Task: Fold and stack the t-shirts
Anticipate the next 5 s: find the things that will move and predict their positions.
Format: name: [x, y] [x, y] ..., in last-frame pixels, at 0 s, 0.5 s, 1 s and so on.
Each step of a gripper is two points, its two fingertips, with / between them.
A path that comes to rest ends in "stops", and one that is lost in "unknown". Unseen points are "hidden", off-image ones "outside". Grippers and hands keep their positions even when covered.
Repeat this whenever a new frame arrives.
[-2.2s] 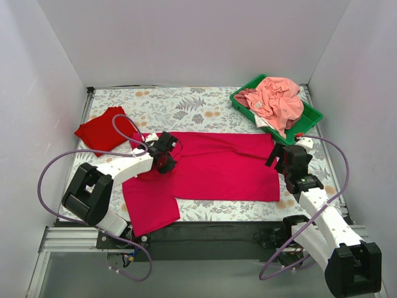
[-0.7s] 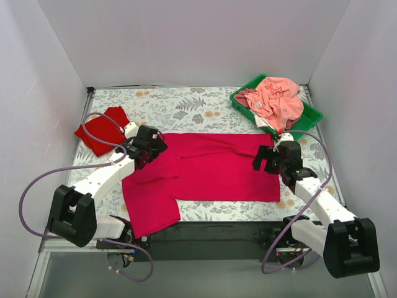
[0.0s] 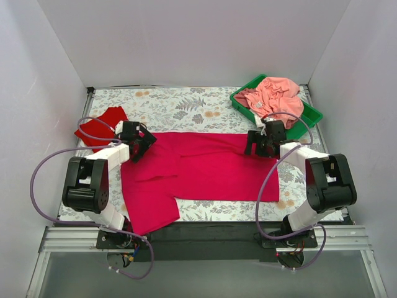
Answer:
robot's left gripper: [141, 155]/[154, 141] [137, 155]/[150, 140] [151, 161]/[167, 148] [152, 209]/[171, 199] [149, 223]/[159, 219] [156, 222]/[157, 221] [155, 221]/[157, 221] [155, 220]/[156, 219] [153, 217]/[154, 216] [154, 211]/[155, 211] [155, 199]/[156, 198]
robot's right gripper: [246, 152]/[264, 153] [251, 149]/[269, 152] [250, 145]/[269, 146] [252, 151]/[271, 153] [252, 153]/[272, 154] [255, 159]/[275, 162] [256, 180]/[273, 187] [253, 194]/[269, 203] [258, 195]/[265, 199] [263, 196]/[263, 196] [262, 187]/[262, 187]

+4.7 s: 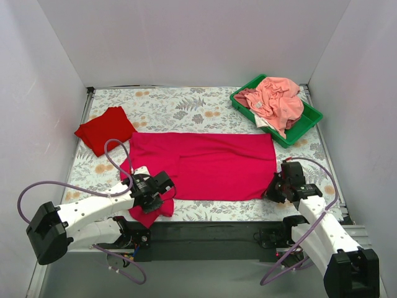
crimson t-shirt: [195, 171] [196, 167] [198, 161] [198, 158] stops
robot's left gripper: [154, 207]/[155, 207] [156, 192]/[157, 191] [153, 173]/[154, 173] [153, 159]/[154, 159] [154, 152]/[155, 152] [146, 150]/[161, 145] [156, 150]/[173, 142] [158, 162]/[175, 154] [152, 164]/[162, 160] [153, 166]/[161, 163] [152, 167]/[153, 167]
robot's right gripper: [262, 194]/[262, 194] [262, 184]/[262, 184] [263, 174]/[263, 174] [262, 164]/[262, 164] [260, 160]/[260, 160] [259, 157]/[266, 159] [243, 153]/[261, 156] [240, 164]/[257, 167] stops

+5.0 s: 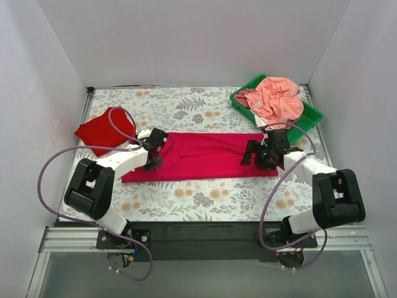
crimson t-shirt: [198, 156] [198, 156] [198, 156] [198, 156] [199, 155] [200, 151] [213, 158] [213, 160] [212, 156] stops
robot's left gripper: [151, 167]/[152, 166] [148, 150]/[149, 150] [136, 143]/[143, 140] [132, 137]/[149, 128] [146, 159]/[162, 149] [157, 143]/[174, 135] [194, 117]/[209, 111] [205, 110]/[218, 101] [206, 105]/[218, 94] [207, 100]/[223, 92] [199, 152]/[218, 148]
robot's right gripper: [241, 163]/[259, 166] [242, 163]/[259, 166] [242, 163]/[259, 166] [246, 162]/[264, 165] [242, 145]/[260, 146] [239, 149]/[256, 151] [219, 192]/[235, 190] [202, 213]/[216, 204] [207, 206]/[222, 196] [219, 186]/[238, 181] [223, 191]/[241, 186]

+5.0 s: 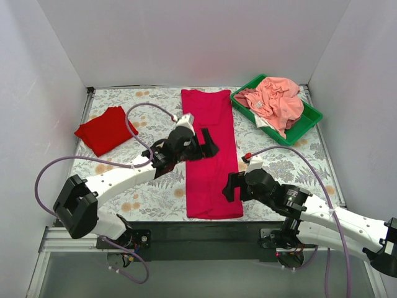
crimson t-shirt: [212, 155] [212, 155] [212, 155] [212, 155] [211, 154] [211, 146] [210, 134] [210, 130] stops
robot's left gripper: [199, 152]/[218, 148] [185, 200]/[205, 198] [183, 215]/[194, 213] [190, 215]/[191, 215] [190, 213]/[191, 213] [196, 181]/[197, 181] [193, 148]/[194, 147] [190, 131]/[191, 131] [190, 131]/[191, 131] [182, 130]/[198, 124] [177, 160]/[193, 151]
robot's right gripper: [223, 191]/[241, 186] [226, 207]/[244, 203] [228, 212]/[245, 210] [231, 213]/[239, 212] [236, 211]/[236, 211] [229, 182]/[229, 182] [227, 147]/[227, 147] [224, 131]/[224, 131] [224, 127]/[224, 127] [218, 124]/[234, 125] [227, 151]/[243, 153]

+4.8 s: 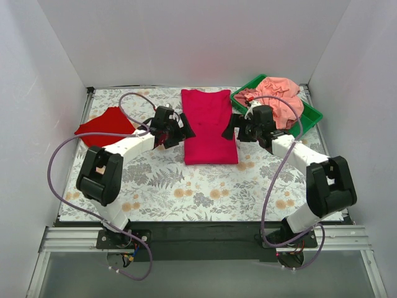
crimson t-shirt: [209, 128] [209, 128] [209, 128] [209, 128] [210, 138] [207, 159] [205, 173] [205, 172] [205, 164] [205, 157] [204, 152]
robot's left gripper: [179, 143]/[195, 135] [180, 164]/[192, 157] [185, 164]/[189, 161] [189, 162]/[190, 162] [187, 170]/[188, 170] [182, 206]/[183, 206] [183, 219]/[184, 219] [184, 209]/[185, 209] [183, 187]/[184, 187] [181, 159]/[182, 158] [177, 144]/[178, 143]
robot's right gripper: [222, 134]/[239, 135] [228, 156]/[244, 158] [230, 161]/[242, 163] [232, 160]/[236, 161] [235, 172]/[235, 172] [235, 205]/[235, 205] [234, 218]/[234, 218] [234, 208]/[234, 208] [235, 184]/[235, 184] [235, 163]/[235, 163] [230, 145]/[230, 145]

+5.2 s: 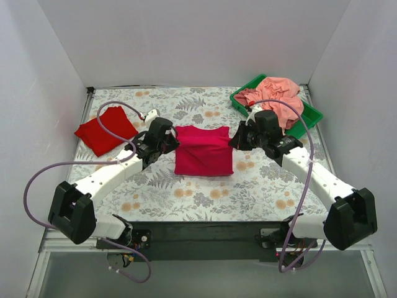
crimson t-shirt: [203, 151] [202, 150] [201, 147] [201, 143] [203, 139] [204, 137] [205, 135] [205, 135] [205, 135] [205, 136] [195, 140]
robot's left gripper: [176, 141]/[177, 141] [173, 136]/[174, 136] [173, 132]/[174, 131] [174, 127]/[175, 127] [176, 118]/[177, 117] [181, 116]/[182, 115] [170, 119]/[184, 111] [174, 128]/[190, 121] [179, 127]/[195, 123] [186, 128]/[187, 128] [170, 126]/[171, 126]
robot's right gripper: [229, 143]/[229, 143] [226, 135]/[226, 135] [225, 128]/[225, 128] [228, 126]/[228, 126] [233, 123]/[233, 123] [233, 119]/[233, 119] [230, 115]/[238, 117] [232, 132]/[244, 132] [249, 137]/[268, 137] [262, 145]/[283, 146] [264, 150]/[285, 152]

